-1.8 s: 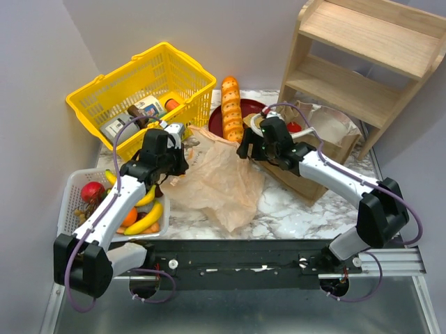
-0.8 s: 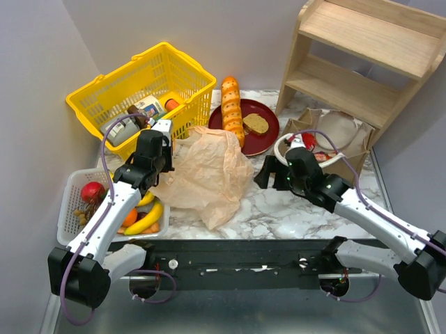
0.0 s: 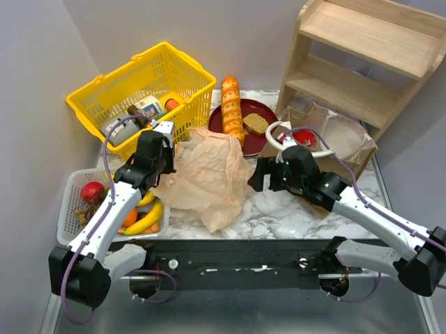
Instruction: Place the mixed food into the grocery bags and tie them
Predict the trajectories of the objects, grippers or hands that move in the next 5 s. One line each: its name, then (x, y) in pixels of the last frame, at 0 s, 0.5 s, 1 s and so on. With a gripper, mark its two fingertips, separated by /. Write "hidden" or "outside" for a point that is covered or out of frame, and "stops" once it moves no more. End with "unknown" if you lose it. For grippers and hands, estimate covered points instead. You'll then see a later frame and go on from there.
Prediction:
brown tote bag: (321, 154) (321, 150) (325, 154) (323, 161) (323, 163) (323, 164) (333, 168) (362, 178) (366, 181) stops
peach plastic bag: (207, 177) (209, 178) (210, 179) (211, 179) (210, 179) (209, 178) (210, 179) (212, 180) (221, 178) (229, 177) (231, 187)
robot's left gripper: (172, 161)/(172, 161) (175, 162)/(175, 162) (176, 163)/(176, 163) (178, 163)/(178, 163) (176, 163)/(176, 163) (174, 162)/(174, 162) (175, 163)/(175, 163) (180, 164)/(180, 164) (200, 158)/(200, 158) (207, 160)/(207, 160) (211, 165)/(211, 165)
robot's right gripper: (249, 181)/(270, 178) (266, 203)/(287, 202) (269, 200)/(289, 200) (290, 184)/(313, 184) (251, 166)/(271, 159) (237, 151)/(258, 151) (275, 155)/(296, 161) (307, 161)/(329, 170) (267, 147)/(287, 150) (221, 153)/(237, 155) (213, 159)/(229, 161)

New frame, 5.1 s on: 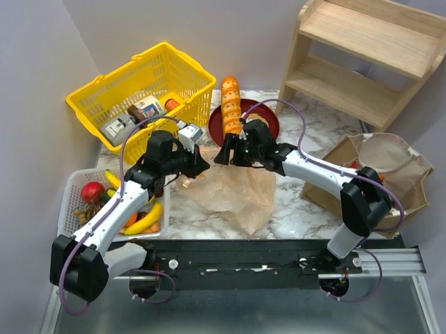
peach plastic bag: (231, 189) (231, 180) (235, 170) (240, 166) (240, 171) (237, 181) (234, 190) (232, 193) (231, 192) (232, 193) (234, 194)
robot's left gripper: (210, 165)/(210, 165) (207, 164)/(207, 164) (184, 167)/(184, 167) (180, 165)/(184, 165) (198, 152)/(216, 167) (209, 145)/(225, 162) (217, 156)/(217, 156) (206, 156)/(206, 156) (191, 145)/(211, 159) (215, 173)/(229, 188) (223, 186)/(231, 195)
robot's right gripper: (214, 161)/(229, 163) (226, 164)/(226, 164) (272, 156)/(272, 156) (294, 167)/(294, 167) (277, 157)/(277, 157) (265, 165)/(265, 165) (256, 177)/(257, 176) (243, 141)/(260, 136) (247, 117)/(265, 117) (253, 126)/(271, 127) (253, 128)/(269, 129)

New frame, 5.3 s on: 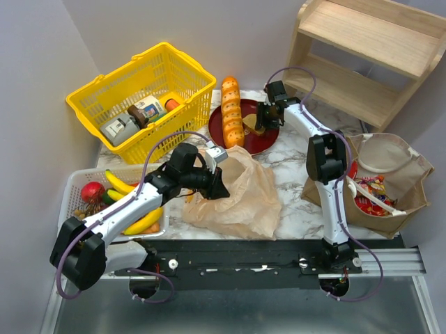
peach plastic bag: (236, 194) (242, 192) (254, 191) (260, 194) (258, 196) (256, 198) (253, 195) (250, 195) (251, 192) (253, 189) (255, 186)
bread slice: (254, 124) (253, 120) (262, 111) (269, 117) (246, 137) (223, 158) (227, 182) (232, 182) hidden (260, 186) (261, 185)
robot's left gripper: (229, 194)/(230, 194) (232, 188)/(232, 188) (243, 174)/(243, 174) (242, 163)/(259, 173) (182, 161)/(205, 166) (188, 178)/(199, 180) (197, 179)/(197, 179) (200, 175)/(200, 175) (200, 175)/(200, 175) (206, 168)/(206, 168) (204, 165)/(204, 165)
robot's right gripper: (256, 129)/(264, 130) (258, 130)/(258, 130) (273, 102)/(273, 102) (290, 117)/(290, 117) (268, 135)/(268, 135) (238, 158)/(238, 158) (241, 185)/(241, 185) (254, 179)/(254, 179) (250, 183)/(269, 173) (236, 169)/(253, 159) (263, 164)/(277, 159)

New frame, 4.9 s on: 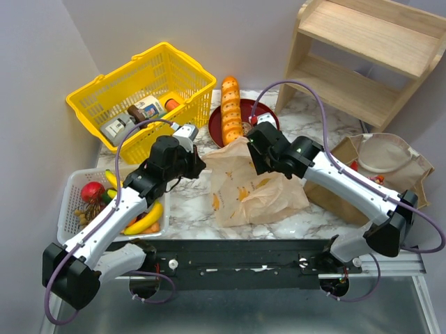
peach plastic bag: (255, 186) (253, 186) (251, 185) (251, 185) (251, 185) (251, 185) (252, 185) (255, 182) (260, 180) (261, 182) (264, 185)
banana bunch: (130, 189) (130, 189) (130, 189) (130, 189) (132, 190) (139, 182) (177, 179) (219, 177) (233, 181) (237, 188) (248, 192)
robot's left gripper: (205, 164)/(205, 164) (185, 159)/(206, 162) (129, 176)/(152, 163) (105, 190)/(121, 171) (114, 184)/(121, 177) (117, 175)/(121, 172) (165, 165)/(170, 164) (203, 162)/(208, 161) (214, 170)/(218, 168) (222, 188)/(225, 185) (235, 189)/(239, 186)
robot's right gripper: (260, 165)/(277, 159) (268, 159)/(280, 154) (265, 157)/(270, 155) (263, 155)/(267, 153) (262, 155)/(267, 153) (263, 156)/(267, 153) (263, 156)/(267, 154) (263, 157)/(268, 155) (264, 157)/(269, 155) (264, 158)/(268, 157) (260, 168)/(271, 162)

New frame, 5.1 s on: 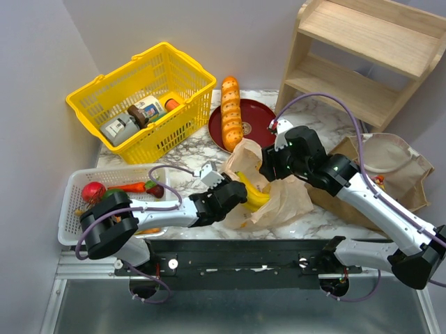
peach plastic bag: (265, 186) (261, 187) (257, 188) (254, 189) (254, 189) (253, 187) (253, 187) (252, 182) (233, 173) (225, 170) (227, 169)
bread slice: (263, 189) hidden hidden hidden hidden hidden hidden hidden (240, 179) hidden hidden
banana bunch: (251, 193) (249, 193) (247, 193) (245, 192) (245, 190) (246, 186) (245, 186) hidden (222, 181) (213, 182) (214, 179)
robot's left gripper: (239, 187)/(242, 185) (220, 184)/(236, 177) (196, 177)/(218, 173) (185, 182)/(207, 181) (189, 185)/(205, 186) (199, 176)/(203, 176) (204, 168)/(204, 168) (207, 148)/(207, 148) (204, 136)/(204, 136) (214, 139)/(214, 139) (215, 140)/(215, 140)
robot's right gripper: (260, 170)/(273, 163) (259, 175)/(274, 166) (255, 208)/(266, 202) (241, 232)/(252, 229) (237, 227)/(250, 225) (224, 215)/(239, 214) (221, 202)/(226, 201) (243, 201)/(243, 201) (258, 164)/(258, 164) (205, 214)/(220, 193) (203, 204)/(213, 177)

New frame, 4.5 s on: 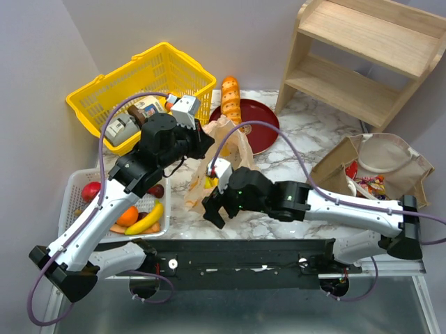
peach plastic bag: (225, 170) (227, 169) (229, 167) (231, 169) (230, 183) stops
banana bunch: (213, 182) (214, 179) (214, 176) (216, 175) (223, 181) (227, 180) stops
dark purple plum: (157, 191) (157, 191) (157, 191) (157, 191) (157, 191) (157, 191) (157, 191) (156, 189) (176, 169) hidden hidden
robot's left gripper: (214, 139)/(214, 139) (215, 140)/(215, 140) (213, 137)/(213, 137) (203, 125)/(203, 125) (179, 147)/(204, 151) (144, 180)/(166, 169) (145, 196)/(159, 182) (154, 196)/(161, 186) (148, 165)/(157, 158) (196, 153)/(207, 150) (194, 163)/(215, 159)
robot's right gripper: (204, 214)/(220, 193) (203, 204)/(213, 177) (217, 182)/(218, 181) (243, 153)/(243, 153) (235, 171)/(235, 171) (243, 165)/(243, 165) (246, 163)/(246, 163) (247, 163)/(247, 163) (246, 164)/(246, 164) stops

